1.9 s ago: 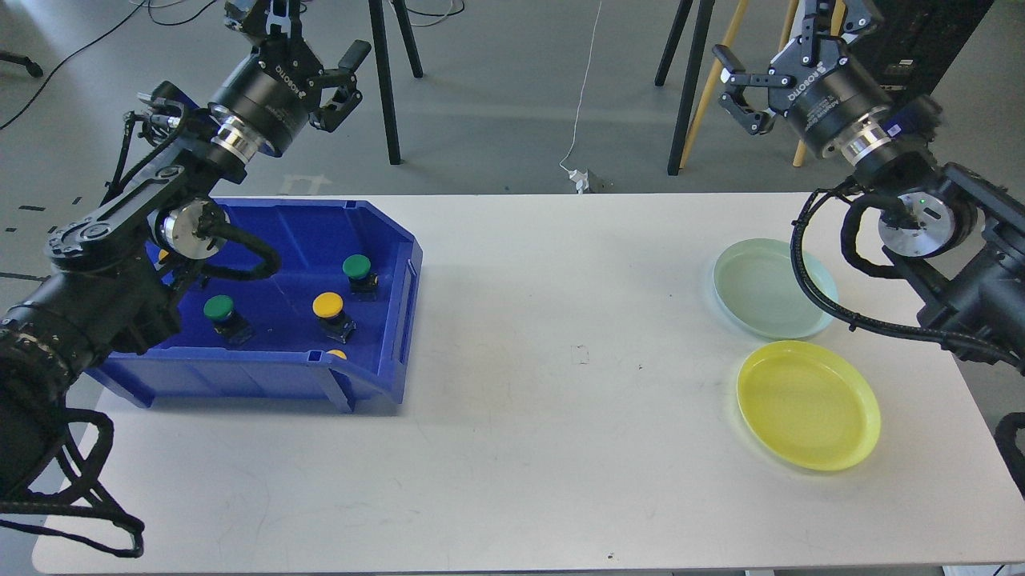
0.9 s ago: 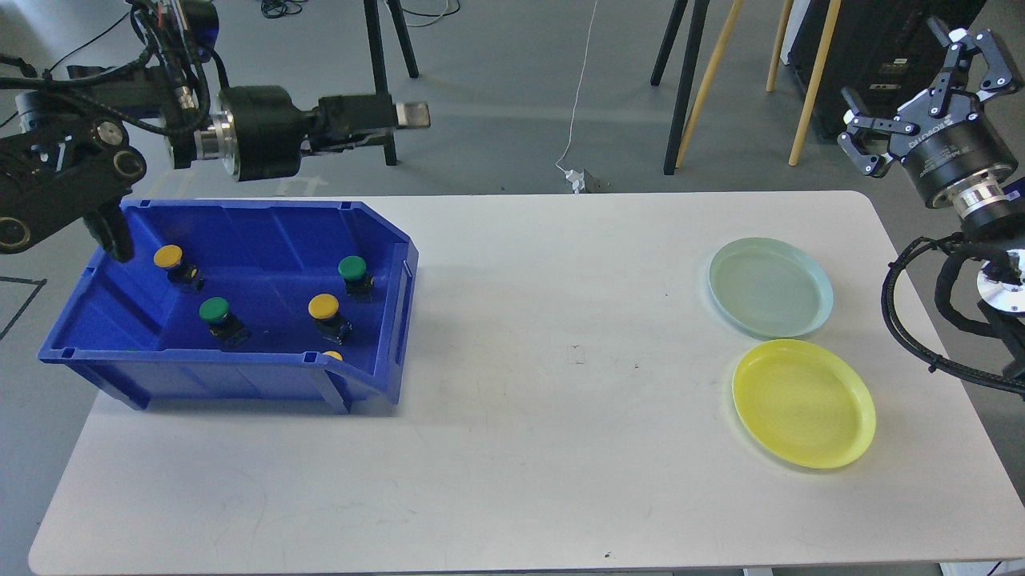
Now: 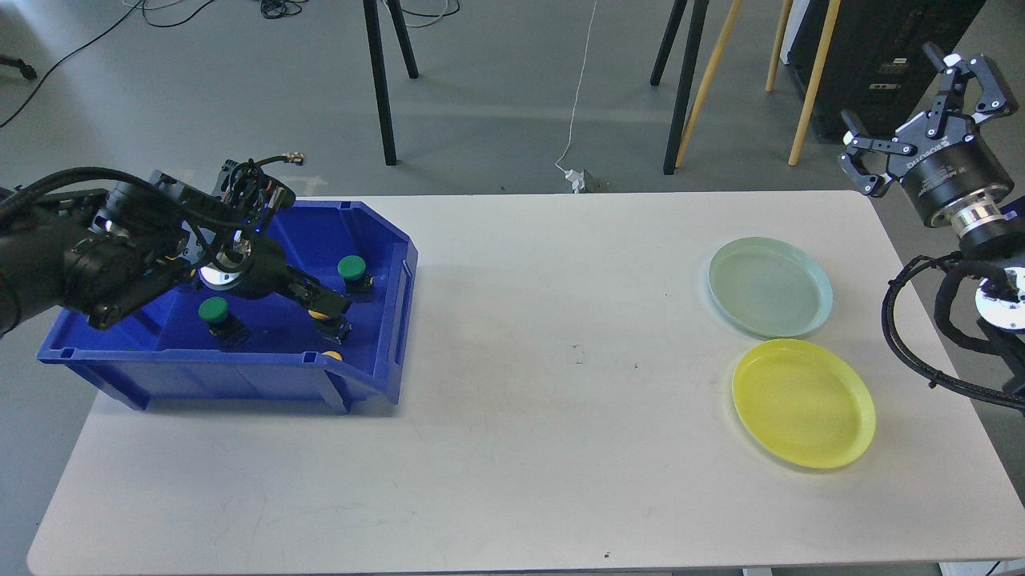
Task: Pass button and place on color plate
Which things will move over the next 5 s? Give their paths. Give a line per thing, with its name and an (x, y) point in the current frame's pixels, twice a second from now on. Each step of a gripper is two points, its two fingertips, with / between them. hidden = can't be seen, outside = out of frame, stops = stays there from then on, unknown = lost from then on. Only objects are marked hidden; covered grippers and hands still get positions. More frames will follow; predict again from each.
yellow push button: (330, 318) (330, 318) (333, 318) (314, 169) (593, 105) (606, 119) (611, 128) (608, 129) (603, 133) (602, 136) (643, 157)
robot's left gripper: (337, 305)/(289, 279) (348, 318)/(315, 299) (324, 317)/(323, 316) (303, 157)/(301, 157) (574, 101)/(573, 103) (594, 129)/(593, 131) (593, 129)/(593, 131) (590, 130)/(589, 132) (589, 131)/(587, 137) (588, 116)/(577, 155) (578, 102)/(567, 154)
robot's right gripper: (927, 44)/(849, 105) (928, 56)/(851, 115) (929, 68)/(853, 127) (942, 66)/(863, 123) (838, 47)/(773, 122) (714, 87)/(671, 158) (636, 88)/(607, 151) (621, 113)/(619, 117) (613, 121)/(613, 121) (619, 122)/(619, 122) (627, 122)/(627, 122)

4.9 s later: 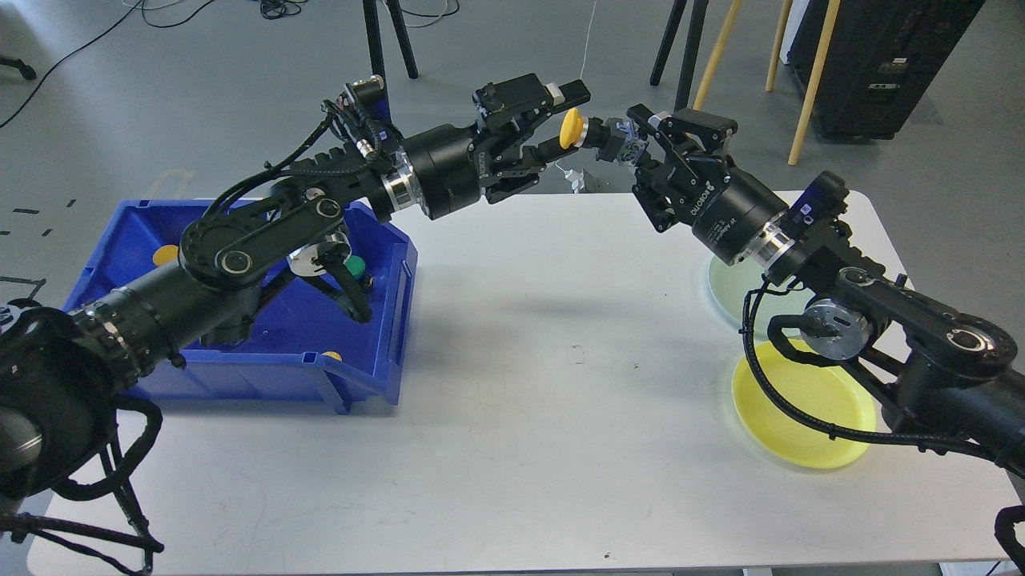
yellow push button: (604, 136) (825, 256) (897, 344) (835, 372) (774, 381) (759, 386) stops
green push button: (223, 320) (223, 320) (223, 320) (223, 320) (223, 320) (225, 322) (266, 236) (457, 105) (613, 88) (643, 107) (640, 109)
robot's left gripper: (580, 104)/(569, 156) (418, 60)/(411, 114) (266, 202)/(211, 176) (239, 293)/(187, 261) (238, 316)/(187, 287) (230, 319)/(211, 309) (239, 269)/(236, 267) (411, 35)/(410, 37) (596, 96)/(596, 97) (616, 108)/(615, 110) (611, 106)/(610, 108)
robot's right gripper: (621, 123)/(621, 123) (865, 196)/(865, 196) (925, 336)/(928, 344) (905, 304)/(917, 353) (906, 300)/(918, 350) (909, 301)/(917, 353) (917, 290)/(922, 342) (953, 111)/(898, 175) (741, 71)/(708, 134) (677, 68)/(650, 130) (641, 82)/(634, 102)

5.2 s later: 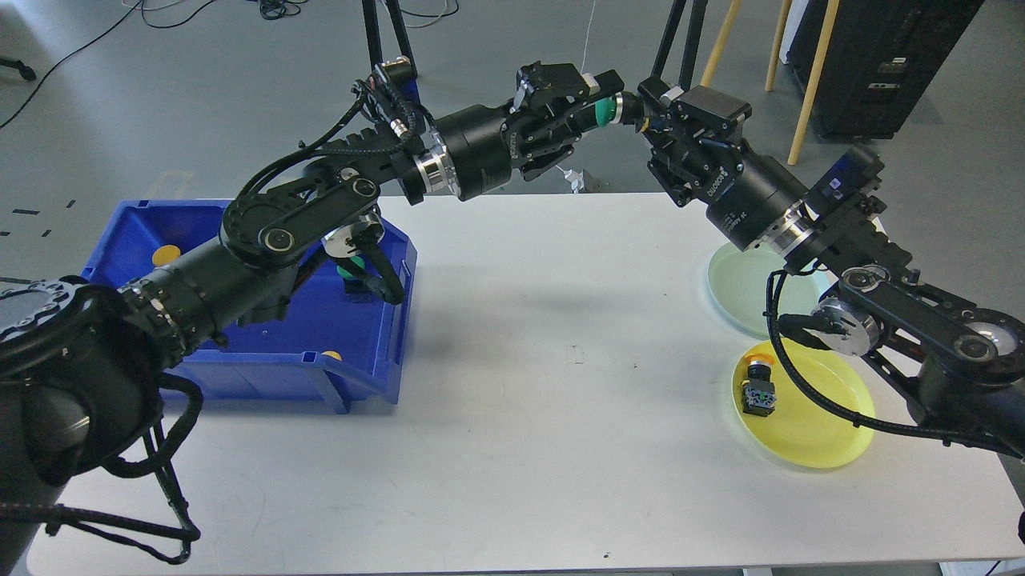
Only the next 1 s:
green push button: (639, 109) (679, 101) (794, 282)
robot's left gripper: (611, 104)/(609, 109) (561, 39)/(555, 106) outside/(426, 52)
robot's right gripper: (638, 93)/(636, 99) (698, 93)/(698, 93) (817, 263)/(786, 301)

